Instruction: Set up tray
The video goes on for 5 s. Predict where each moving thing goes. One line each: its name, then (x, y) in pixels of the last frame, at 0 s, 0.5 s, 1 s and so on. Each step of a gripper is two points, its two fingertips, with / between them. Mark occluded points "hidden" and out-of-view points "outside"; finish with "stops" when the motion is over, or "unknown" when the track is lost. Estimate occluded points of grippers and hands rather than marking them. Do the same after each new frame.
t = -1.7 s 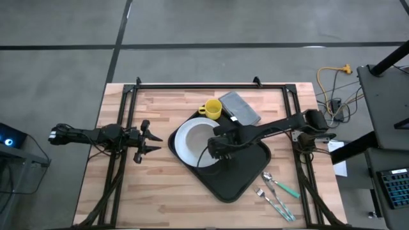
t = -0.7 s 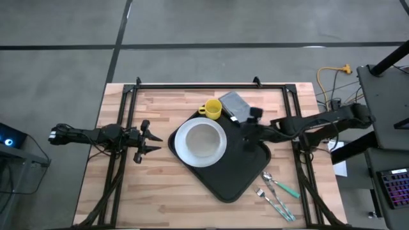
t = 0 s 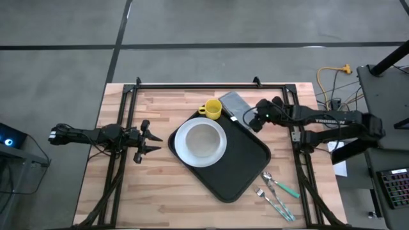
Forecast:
gray cloth napkin: (240, 109) (240, 109) (240, 109) (240, 109) (240, 109) (240, 110) (241, 110) (241, 110) (242, 110) (242, 113) (242, 119)
robot's right gripper: (254, 113)/(258, 109) (257, 112)/(262, 108) (254, 112)/(261, 107) (256, 115)/(264, 111) (252, 120)/(259, 116) (251, 120)/(256, 117) (256, 120)/(256, 120) (256, 119)/(256, 119) (256, 119)/(256, 119) (251, 116)/(252, 116) (249, 116)/(249, 116)

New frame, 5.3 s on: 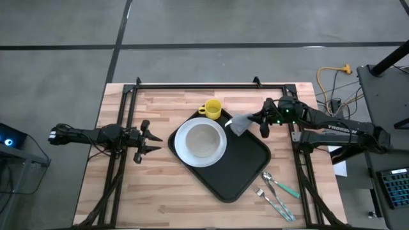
gray cloth napkin: (240, 123) (237, 133) (234, 144) (230, 152) (223, 160) (216, 165) (228, 162) (229, 162) (224, 164) (219, 167) (221, 169)
robot's right gripper: (248, 118)/(248, 118) (245, 126)/(245, 126) (242, 137)/(242, 137) (235, 148)/(235, 148) (229, 157)/(229, 157) (226, 167)/(226, 167) (238, 159)/(238, 159) (244, 163)/(244, 163) (232, 179)/(232, 179) (226, 163)/(226, 163) (226, 163)/(226, 163)

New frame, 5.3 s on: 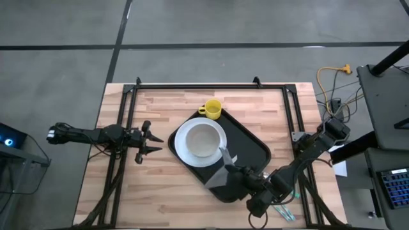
gray cloth napkin: (222, 171) (222, 172) (222, 170) (221, 174) (219, 181) (217, 189) (216, 190) (217, 188) (223, 183) (228, 175) (232, 170)
robot's right gripper: (226, 165)/(226, 165) (226, 167)/(226, 167) (227, 166)/(227, 166) (232, 172)/(232, 172) (232, 174)/(232, 174) (224, 187)/(224, 187) (221, 192)/(221, 192) (225, 184)/(225, 184) (234, 176)/(234, 177) (239, 166)/(239, 166) (244, 162)/(244, 162)

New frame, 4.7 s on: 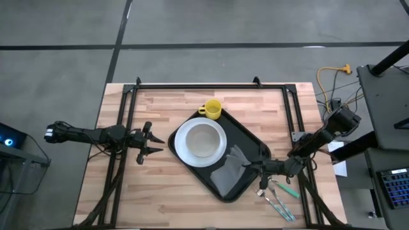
robot's right gripper: (241, 164)/(241, 164) (245, 161)/(245, 161) (246, 161)/(246, 161) (246, 160)/(246, 160) (246, 157)/(245, 162) (246, 154)/(245, 166) (244, 148)/(241, 160) (245, 145)/(241, 155) (250, 148)/(247, 157) (257, 149)/(255, 156) (266, 142)/(261, 148)

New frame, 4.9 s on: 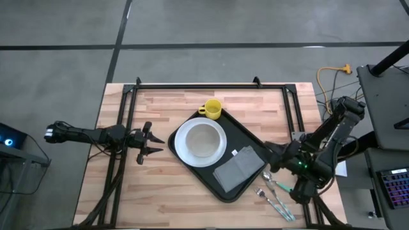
robot's right gripper: (265, 143)/(261, 148) (266, 141)/(260, 152) (262, 147)/(264, 145) (259, 162)/(262, 150) (257, 175)/(259, 163) (256, 177)/(257, 164) (263, 193)/(262, 180) (274, 206)/(275, 195) (274, 207)/(277, 197) (273, 206)/(277, 196) (271, 204)/(275, 196)

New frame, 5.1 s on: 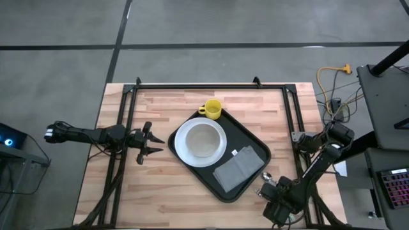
fork with teal handle: (273, 204) (273, 204) (272, 203) (272, 203) (270, 203) (266, 203) (256, 203) (246, 199) (237, 194) (232, 184) (230, 176)
robot's right gripper: (271, 204)/(275, 196) (269, 206)/(274, 197) (271, 206)/(275, 198) (272, 207)/(277, 199) (273, 207)/(275, 203) (270, 204)/(271, 204) (253, 201)/(253, 201) (240, 195)/(240, 195) (230, 188)/(230, 188) (225, 180)/(225, 180) (223, 171)/(223, 171)

